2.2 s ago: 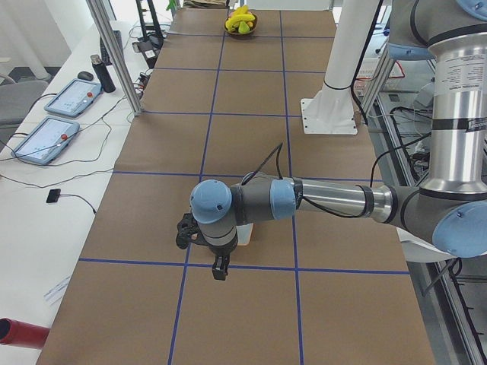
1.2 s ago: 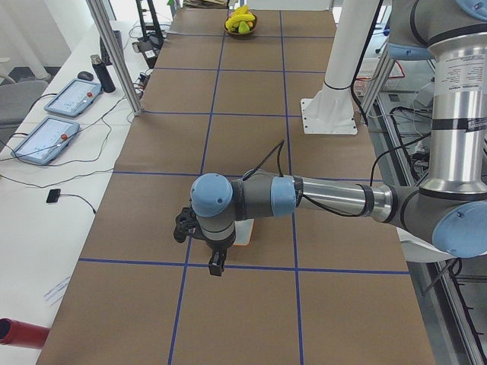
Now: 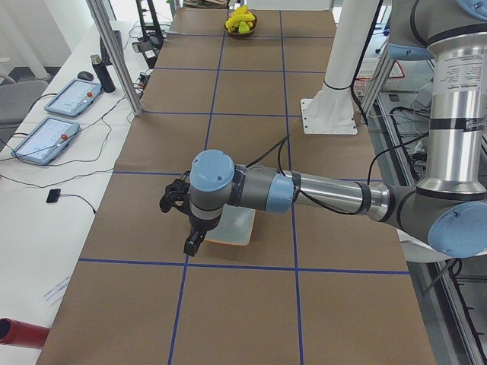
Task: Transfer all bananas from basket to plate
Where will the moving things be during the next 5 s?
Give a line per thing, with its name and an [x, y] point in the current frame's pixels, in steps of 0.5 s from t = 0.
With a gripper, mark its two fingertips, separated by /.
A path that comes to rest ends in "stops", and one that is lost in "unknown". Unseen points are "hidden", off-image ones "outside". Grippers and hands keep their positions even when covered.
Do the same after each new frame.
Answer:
bright yellow banana: [240, 18] [240, 18] [240, 18] [240, 18] [239, 18] [238, 18] [236, 15] [232, 13] [226, 10] [216, 8] [205, 8]
robot's left gripper: [193, 250]/[208, 224] [194, 251]/[209, 225] [195, 252]/[210, 226] [195, 252]/[210, 226] [195, 252]/[210, 226] [195, 252]/[210, 226] [196, 254]/[210, 228] [196, 255]/[210, 228] [194, 252]/[209, 226] [188, 229]/[205, 205] [173, 196]/[191, 173]
robot's right gripper: [239, 4]/outside [247, 13]/[244, 6] [248, 19]/[246, 12] [248, 22]/[246, 17] [248, 23]/[247, 18] [247, 21]/[246, 17] [245, 17]/[243, 13] [242, 13]/[241, 9] [237, 10]/[236, 6] [225, 7]/[223, 4] [215, 8]/[212, 6]

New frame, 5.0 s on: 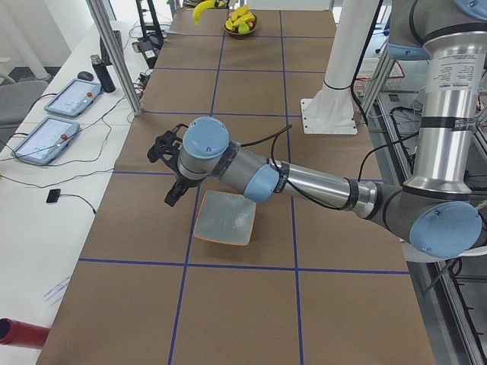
bright yellow banana: [205, 8] [204, 22] [204, 36] [211, 48] [216, 55] [221, 59] [226, 64] [225, 64] [224, 65] stops
robot's left gripper: [174, 198]/[192, 175] [177, 159]/[186, 134] [191, 128]/[193, 104] [199, 104]/[196, 80] [208, 92]/[202, 69] [219, 84]/[210, 63] [223, 73]/[213, 52] [229, 71]/[219, 50] [230, 70]/[220, 50] [228, 65]/[222, 53] [228, 64]/[223, 53]
robot's right gripper: [215, 8]/[213, 6] [211, 19]/[207, 17] [216, 37]/[212, 35] [223, 52]/[219, 50] [232, 62]/[228, 61] [235, 64]/[231, 63] [236, 63]/[233, 63] stops

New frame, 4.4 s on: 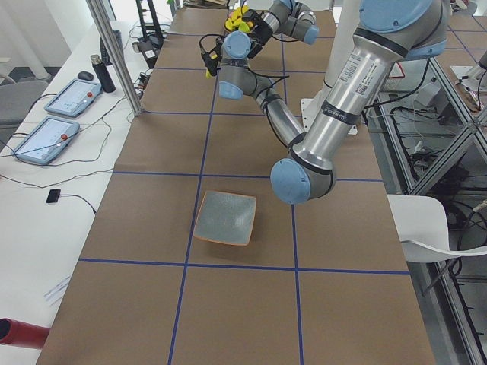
bright yellow banana: [223, 65] [223, 68] [224, 70] [223, 76] [224, 92] [226, 113] [229, 148] [230, 174] [228, 193] [227, 212] [227, 219]
robot's left gripper: [228, 66]/[222, 53] [228, 64]/[223, 53] [227, 64]/[223, 56] [226, 68]/[222, 59] [227, 81]/[223, 72] [232, 105]/[229, 97] [238, 149]/[236, 141] [233, 186]/[232, 177] [228, 215]/[227, 206] [225, 224]/[227, 206] [221, 217]/[223, 195]
robot's right gripper: [239, 65]/[235, 64] [240, 64]/[236, 63] [244, 59]/[237, 60] [242, 55]/[233, 55] [221, 49]/[216, 48] [206, 36]/[203, 32] [207, 21]/[202, 14] [208, 9]/[201, 3] [209, 7]/[202, 0] [211, 6]/outside [215, 9]/[209, 3]

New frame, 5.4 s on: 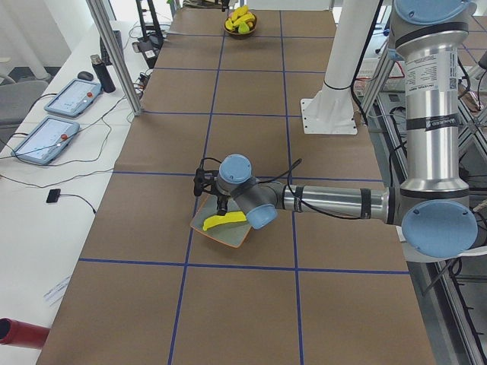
robot's right gripper: [224, 12]/[217, 5] [237, 7]/[229, 1] [248, 5]/outside [251, 7]/[241, 1] [252, 9]/[243, 2] [250, 11]/[241, 5] [249, 12]/[241, 5] [249, 13]/[241, 7] [247, 13]/[242, 9] stops

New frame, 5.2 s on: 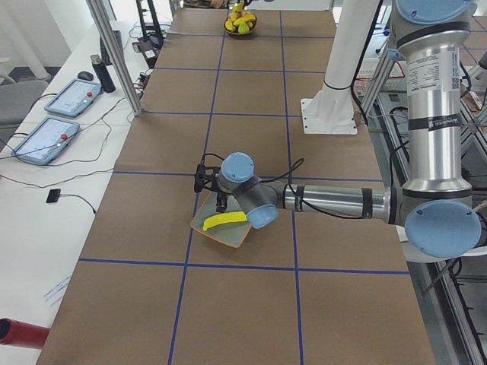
darker yellow banana: [237, 11] [237, 8] [234, 2] [228, 4] [221, 8] [214, 12] [213, 21] [214, 32] [217, 37] [221, 41] [227, 43]
robot's left gripper: [219, 205]/[222, 182] [219, 204]/[222, 181] [219, 204]/[223, 181] [219, 204]/[223, 181] [218, 202]/[221, 179] [213, 187]/[218, 164] [199, 149]/[207, 127] [201, 103]/[207, 81] [219, 80]/[227, 58] [235, 70]/[246, 50] [242, 64]/[253, 45]
robot's right gripper: [244, 10]/[239, 6] [244, 5]/[239, 1] outside outside [221, 0]/outside [214, 12]/[212, 9] [210, 22]/[210, 21] [211, 32]/[213, 32] [215, 38]/[218, 39] [222, 44]/[224, 45] [230, 48]/[231, 49]

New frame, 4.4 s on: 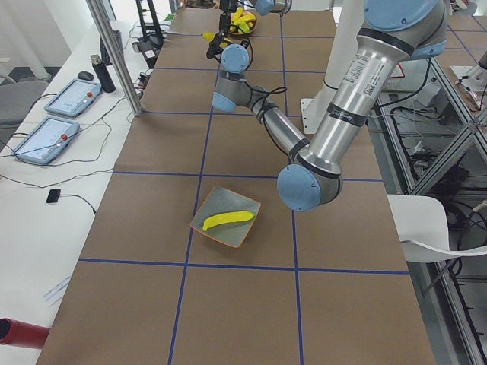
darker yellow banana: [221, 41] [226, 43] [231, 44] [234, 45] [236, 45] [238, 45] [239, 47] [240, 49] [240, 55] [239, 71] [237, 100]
robot's left gripper: [232, 71]/[243, 51] [241, 64]/[253, 45] [244, 62]/[255, 43] [244, 61]/[255, 42] [245, 61]/[256, 42] [247, 59]/[256, 44] [251, 55]/[256, 47] [251, 56]/[256, 47] [251, 60]/[255, 52] [250, 78]/[254, 69] [249, 103]/[252, 94]
robot's right gripper: [221, 43]/[223, 44] [229, 47]/[230, 48] [233, 48]/[234, 49] [236, 47]/[237, 48] [238, 48]/[239, 49] [240, 48]/[241, 49] [241, 48]/[241, 49] [242, 46]/[242, 48] [240, 40]/[240, 43] [226, 39]/[227, 40] [213, 37]/[214, 33]

